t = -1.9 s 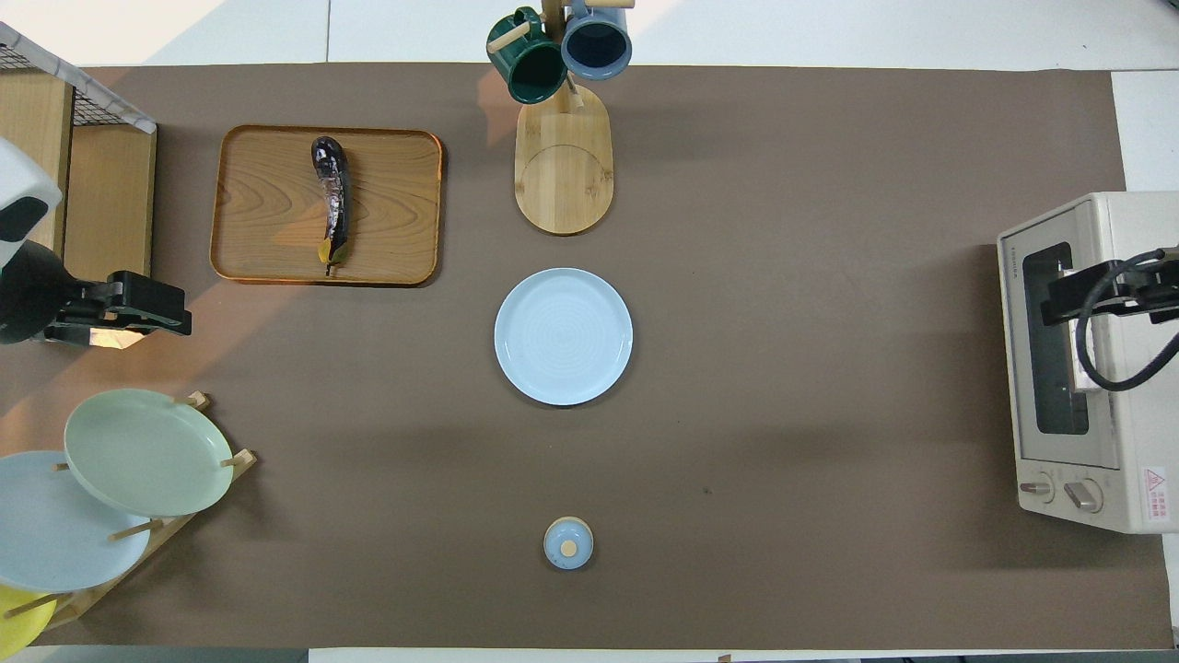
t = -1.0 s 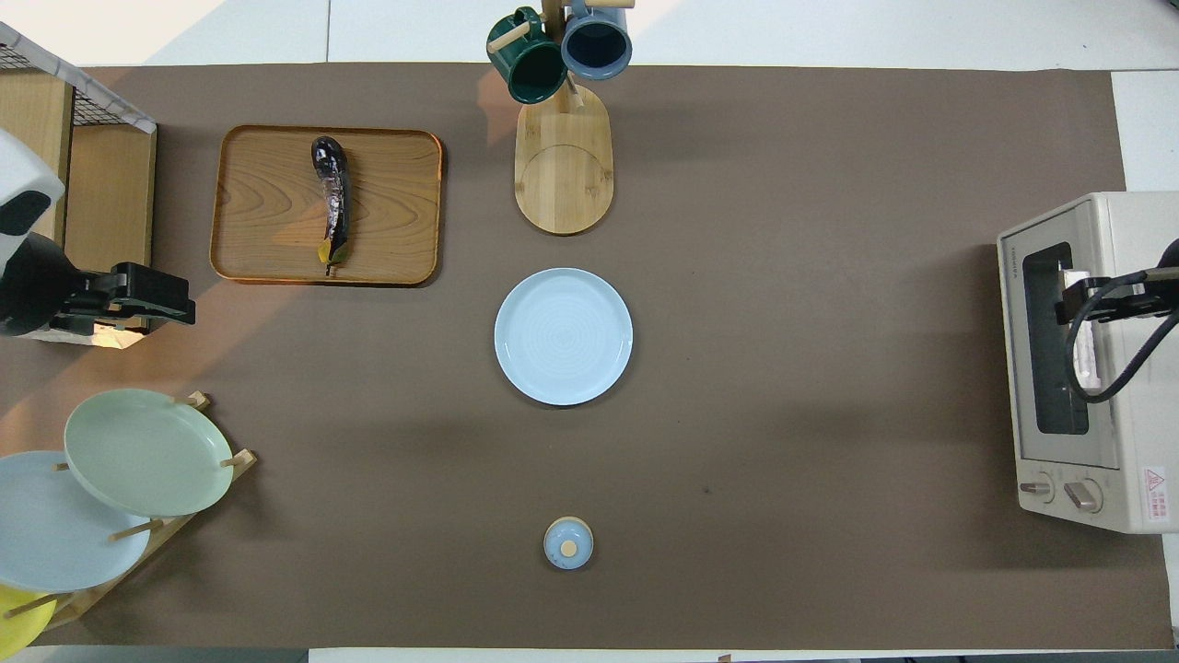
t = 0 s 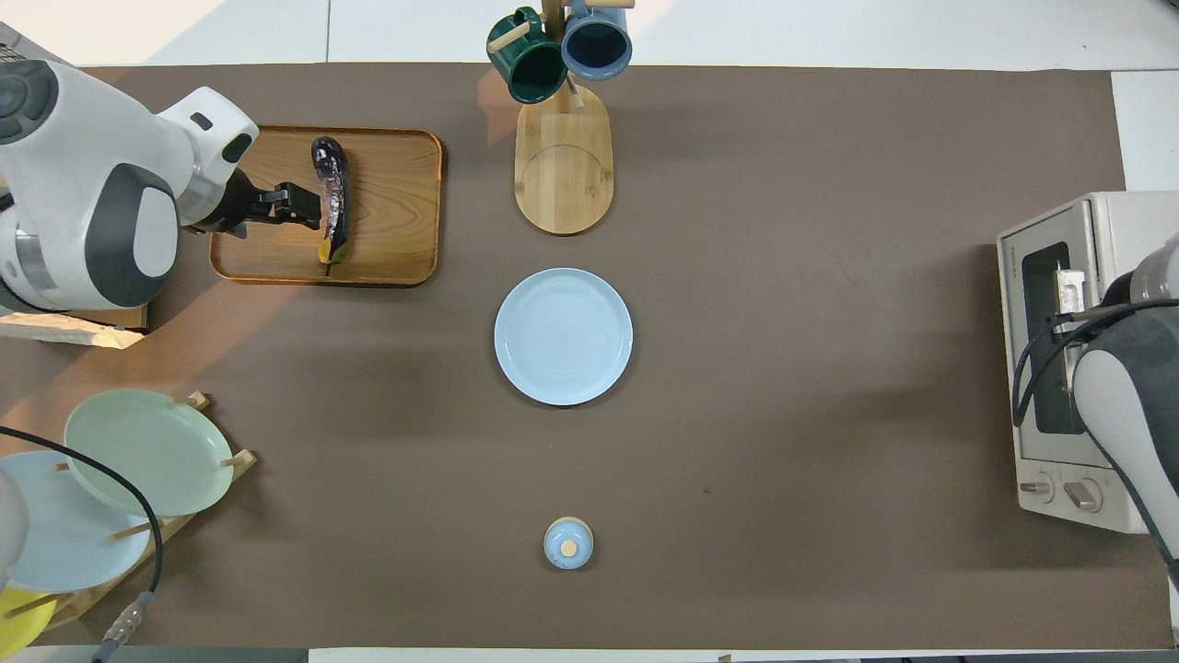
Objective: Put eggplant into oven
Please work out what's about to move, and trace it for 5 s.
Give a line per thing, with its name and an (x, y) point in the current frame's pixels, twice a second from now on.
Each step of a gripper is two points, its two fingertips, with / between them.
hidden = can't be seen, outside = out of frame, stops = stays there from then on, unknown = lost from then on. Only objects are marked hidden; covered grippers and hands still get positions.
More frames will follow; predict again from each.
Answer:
purple eggplant: (332, 203) (332, 203) (332, 203) (332, 202) (339, 192) (474, 267) (547, 326) (565, 338) stops
oven door with glass window: (1059, 333) (1025, 334) (984, 340) (960, 344) stops
robot's left gripper: (305, 218)/(237, 228) (355, 218)/(294, 223) (352, 222)/(308, 222) (341, 222)/(323, 223) (351, 211)/(332, 214) (505, 292)/(486, 296) (575, 355)/(557, 356) (582, 349)/(551, 351) (489, 281)/(418, 291) (309, 249)/(231, 259) (233, 280)/(145, 288)
robot's right gripper: (1075, 327)/(1074, 327) (993, 318)/(993, 318) (917, 318)/(916, 318) (885, 322)/(885, 322) (870, 314)/(869, 314) (843, 288)/(840, 288) (861, 287)/(816, 286) (876, 284)/(806, 285) (786, 274)/(712, 279) (541, 321)/(468, 321) (515, 318)/(473, 320)

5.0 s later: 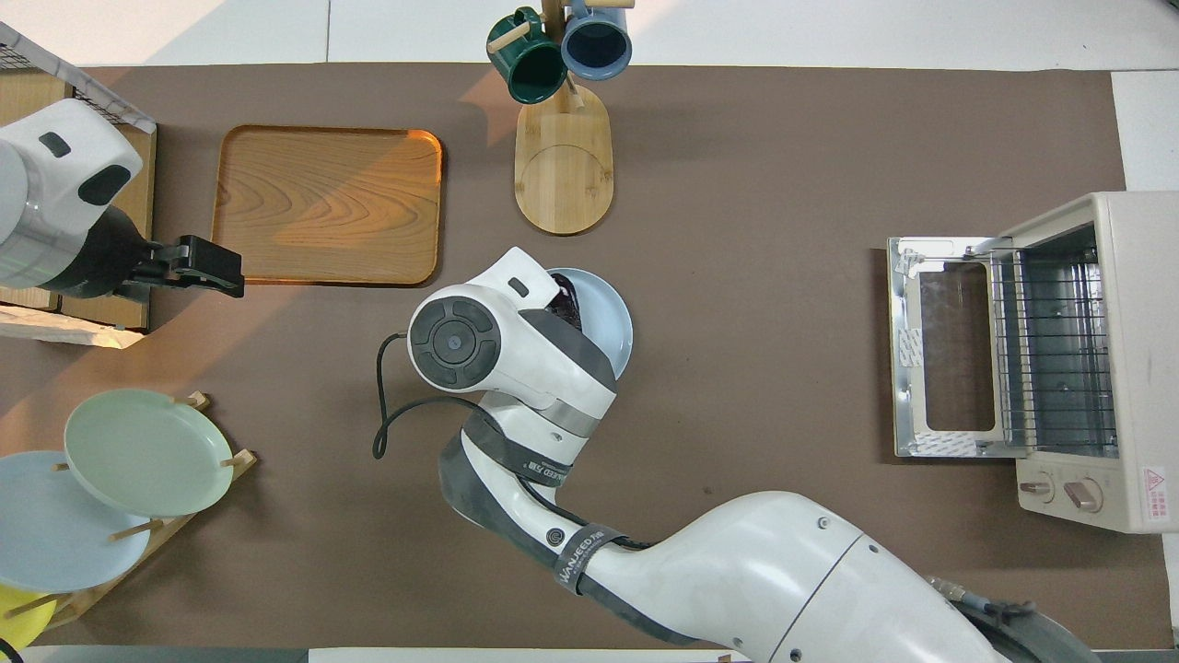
purple eggplant: (566, 339) (566, 339) (578, 330) (617, 300) hidden hidden hidden hidden hidden hidden hidden
light blue plate: (564, 335) (564, 335) (575, 328) (612, 304) hidden (1041, 311) (1044, 311) (1038, 310) hidden hidden hidden
robot's left gripper: (232, 282)/(143, 289) (211, 323)/(117, 330) (192, 310)/(98, 316) (183, 321)/(86, 325) (182, 319)/(84, 322) stops
robot's right gripper: (515, 320)/(474, 321) (516, 342)/(486, 345) (509, 340)/(506, 341) (614, 273)/(612, 274) (827, 290)/(825, 291) (953, 324)/(951, 325) (979, 327)/(977, 327) (978, 317)/(938, 328) (866, 328)/(865, 328) (880, 336)/(880, 336) (908, 328)/(907, 329)

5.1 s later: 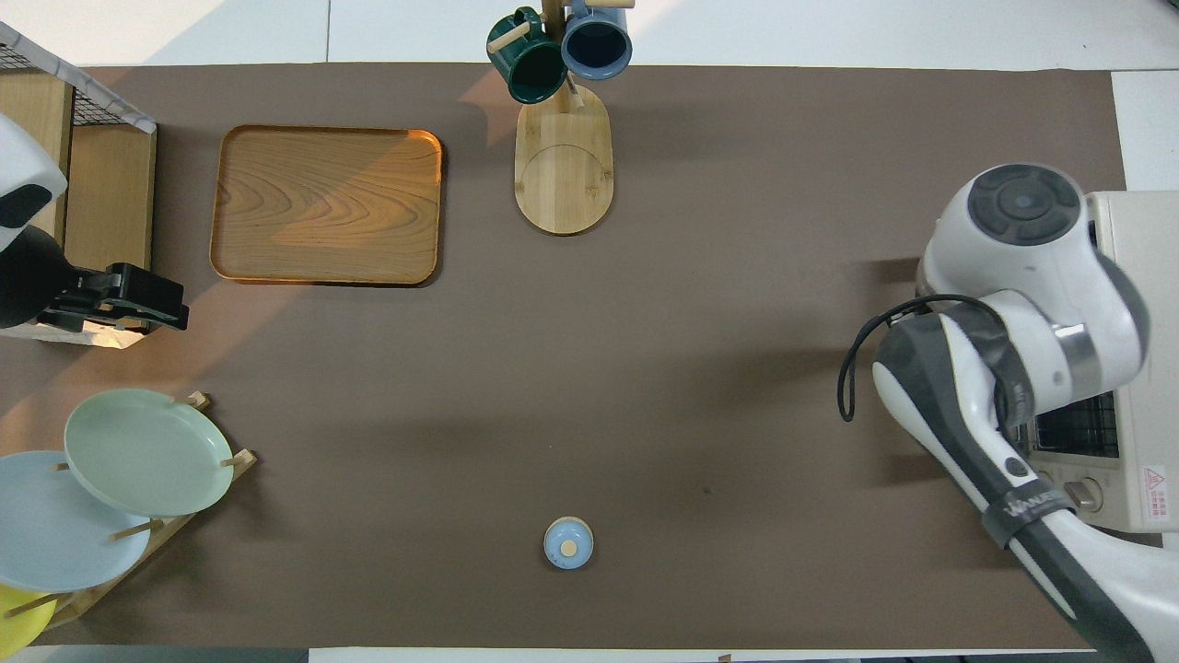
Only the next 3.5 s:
oven door with glass window: (986, 339) (1049, 334) (1059, 333) stops
robot's right gripper: (934, 318)/(933, 318) (1075, 307)/(1075, 307) (1122, 280)/(1064, 295) (1117, 284)/(1018, 290) (1100, 301)/(1000, 305) (1107, 302)/(1006, 305) (1119, 298)/(1018, 299) (1137, 296)/(1035, 296)

